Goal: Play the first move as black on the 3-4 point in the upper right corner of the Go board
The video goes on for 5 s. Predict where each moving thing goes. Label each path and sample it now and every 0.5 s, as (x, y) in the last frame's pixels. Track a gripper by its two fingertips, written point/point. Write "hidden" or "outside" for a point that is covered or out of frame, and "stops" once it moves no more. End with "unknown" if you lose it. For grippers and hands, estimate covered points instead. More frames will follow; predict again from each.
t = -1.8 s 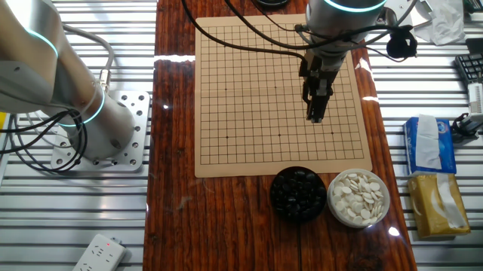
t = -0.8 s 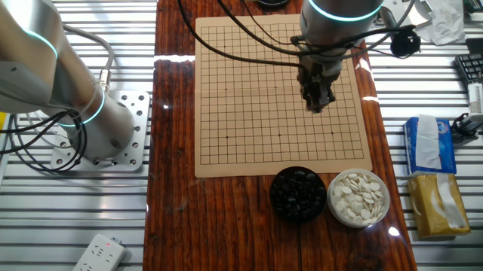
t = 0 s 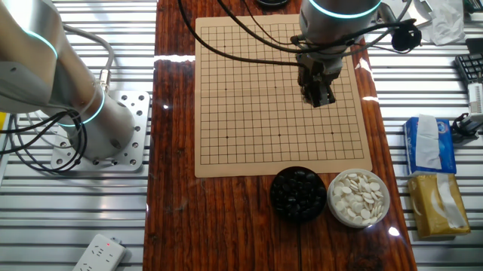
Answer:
gripper: (308, 100)/(308, 100) (307, 102)/(307, 102) (299, 123)/(299, 123) (300, 153)/(300, 153) (303, 156)/(303, 156) stops

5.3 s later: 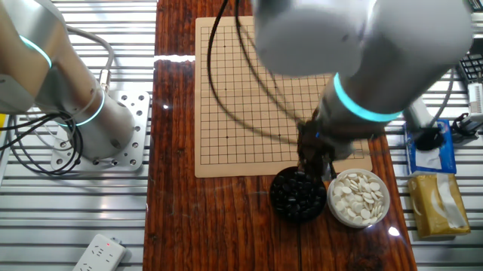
black Go stone: (290, 194) (290, 194) (290, 194) (290, 194) (290, 194) (289, 194) (289, 194) (288, 194) (292, 192) (296, 189) (297, 188)
gripper: (303, 167)/(303, 167) (299, 190)/(299, 190) (293, 190)/(297, 198) (293, 190)/(297, 198) (294, 191)/(298, 198) (295, 191)/(299, 199) (295, 191)/(298, 199) (296, 194)/(297, 196) (297, 192)/(298, 194) (301, 191)/(301, 193) (302, 190)/(303, 192)

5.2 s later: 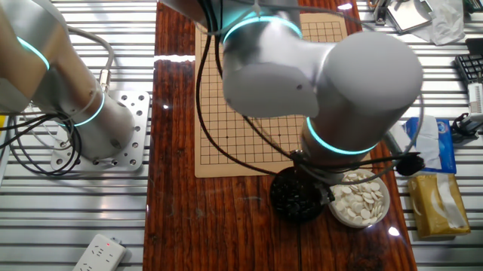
black Go stone: (298, 187) (306, 178) (317, 165) (328, 151) (340, 138) (336, 140) (333, 142) (337, 138) (340, 136) (340, 138) (340, 141)
gripper: (304, 189)/(305, 190) (311, 180)/(312, 181) (321, 155)/(322, 157) (331, 141)/(331, 142) (340, 139)/(341, 140) (335, 142)/(335, 143) (334, 142)/(334, 143) (340, 137)/(340, 138) (342, 136)/(342, 138) (343, 137)/(343, 138) (342, 141)/(342, 143)

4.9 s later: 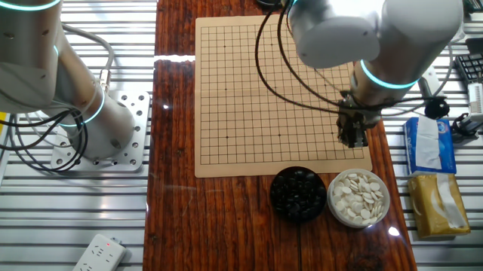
gripper: (342, 139)/(343, 140) (341, 142)/(341, 143) (339, 143)/(340, 144) (338, 143)/(339, 144) (337, 143)/(338, 144) (338, 143)/(338, 145) (337, 144)/(337, 145) (337, 144)/(337, 145) (336, 144)/(337, 145) (336, 144)/(337, 145) (335, 141)/(338, 149)

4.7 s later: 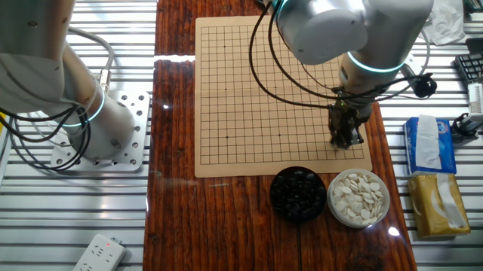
gripper: (336, 144)/(338, 147) (334, 139)/(339, 151) (334, 139)/(339, 151) (334, 140)/(339, 151) (333, 138)/(338, 152) (333, 138)/(338, 151) (332, 137)/(337, 150) (332, 136)/(337, 150) stops

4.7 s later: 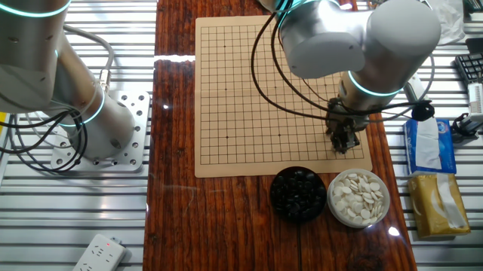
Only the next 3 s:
gripper: (331, 134)/(335, 147) (330, 133)/(335, 147) (330, 133)/(334, 147) (332, 131)/(337, 144) (338, 129)/(341, 138) (339, 130)/(342, 137) (343, 129)/(344, 134)

